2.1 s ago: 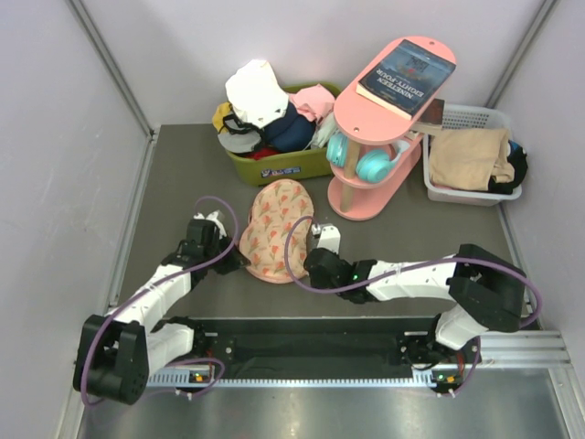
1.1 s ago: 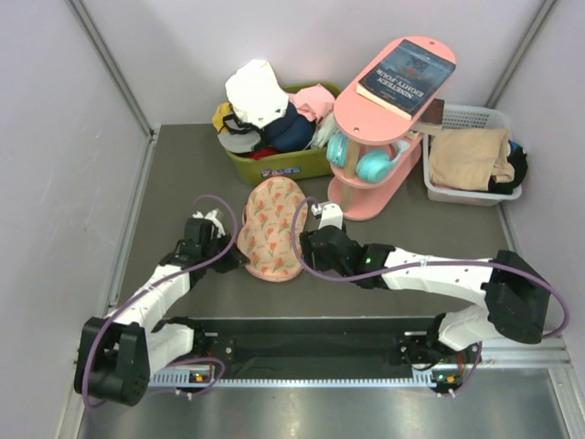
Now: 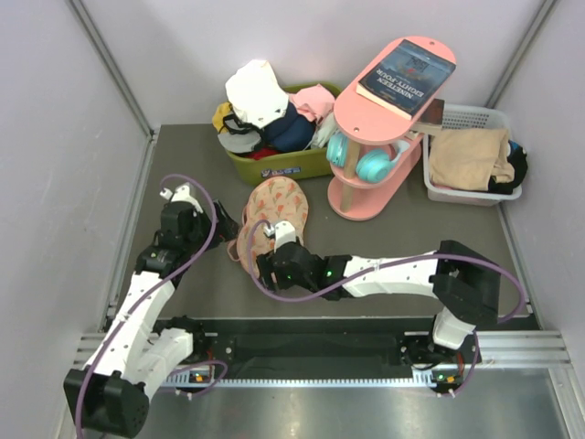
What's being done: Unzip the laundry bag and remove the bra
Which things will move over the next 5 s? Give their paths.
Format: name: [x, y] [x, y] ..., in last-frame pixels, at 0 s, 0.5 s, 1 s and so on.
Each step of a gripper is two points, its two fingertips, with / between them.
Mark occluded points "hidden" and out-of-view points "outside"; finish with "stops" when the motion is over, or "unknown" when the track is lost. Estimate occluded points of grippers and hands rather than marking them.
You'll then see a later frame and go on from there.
robot's left gripper: [210, 237]/[237, 225] [207, 237]/[233, 224] [206, 240]/[232, 227] [208, 243]/[234, 230] [215, 248]/[240, 236] [210, 250]/[234, 234] [209, 249]/[233, 234] [209, 249]/[233, 234] [220, 254]/[241, 241] [235, 260]/[247, 251] [244, 255]/[244, 255]
robot's right gripper: [260, 279]/[281, 267] [245, 277]/[257, 266] [249, 272]/[251, 270] [254, 263]/[254, 263] [270, 238]/[273, 236] [241, 274]/[256, 259] [249, 270]/[259, 261] [257, 263]/[257, 263] [284, 241]/[284, 240] [289, 242]/[289, 242] [294, 242]/[294, 242]

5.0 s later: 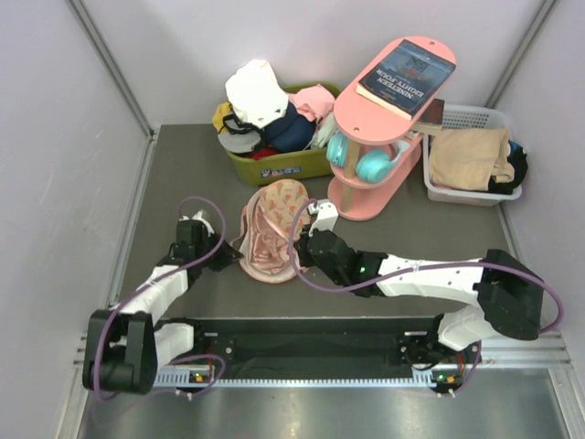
peach floral laundry bag: [273, 231] [260, 239] [269, 242] [278, 243] stops
pink satin bra: [270, 234] [251, 240] [250, 240] [250, 241] [249, 242] [249, 242] [249, 242] [251, 242] [256, 239] [254, 215] [261, 146]
robot's left gripper: [241, 255]/[241, 255] [217, 257]/[217, 257] [215, 261]/[215, 261] [215, 262]/[215, 262] [204, 269]/[224, 251] [209, 250]/[229, 237] [224, 251]/[243, 242] [234, 249]/[247, 244] [243, 245]/[243, 245] [239, 196]/[239, 196] [242, 121]/[242, 121]
robot's right gripper: [296, 243]/[296, 243] [301, 255]/[301, 255] [324, 265]/[325, 265] [338, 275]/[346, 277] [336, 270]/[361, 276] [331, 268]/[358, 271] [330, 268]/[357, 272] [330, 269]/[356, 272] [330, 269]/[357, 272] stops

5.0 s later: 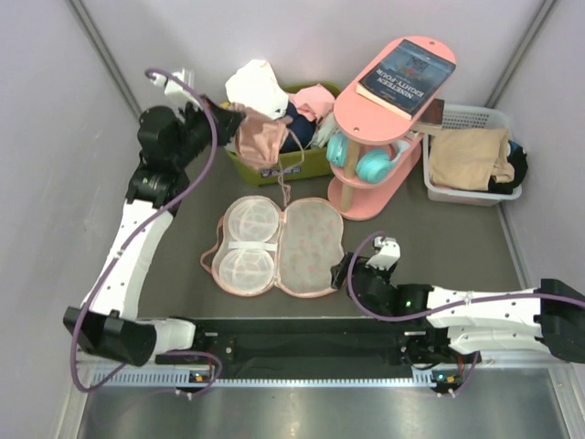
peach floral laundry bag: [278, 247] [278, 247] [278, 247] [278, 247] [278, 247] [278, 247] [278, 247] [278, 247] [278, 247] [280, 247] [296, 249]
pink satin bra: [261, 140] [257, 43] [275, 70] [286, 108] [278, 111] [276, 113] [273, 112] stops
robot's left gripper: [243, 114]/[243, 114] [232, 11]/[232, 11] [257, 44]/[257, 44] [271, 112]/[275, 112] [252, 106]/[276, 103] [235, 86]/[263, 82] [241, 112]/[272, 112] [218, 166]/[253, 167] [211, 193]/[245, 195] [198, 196]/[234, 196] [197, 197]/[232, 197]
robot's right gripper: [333, 267]/[361, 271] [325, 271]/[353, 274] [322, 272]/[350, 275] [323, 272]/[351, 275] [325, 272]/[354, 274] [331, 270]/[359, 273] [343, 260]/[370, 265] [328, 265]/[354, 265] [335, 268]/[354, 268] [344, 264]/[344, 264] [367, 251]/[367, 251]

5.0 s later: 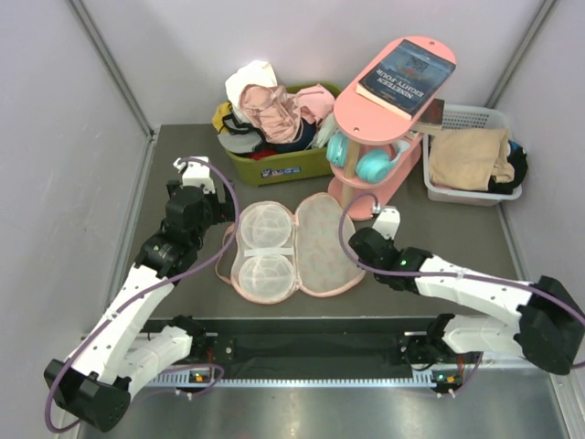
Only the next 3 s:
peach floral laundry bag: [296, 249] [303, 250] [291, 253] [282, 256] stops
robot's left gripper: [197, 197]/[232, 197] [197, 197]/[232, 197] [196, 197]/[232, 197] [196, 197]/[231, 196] [196, 197]/[232, 196] [180, 199]/[214, 192] [174, 199]/[208, 191]
robot's right gripper: [365, 251]/[365, 251] [364, 238]/[364, 238] [307, 255]/[307, 255] [271, 260]/[271, 260] [256, 266]/[283, 254] [327, 238]/[355, 235] [390, 213]/[422, 218]

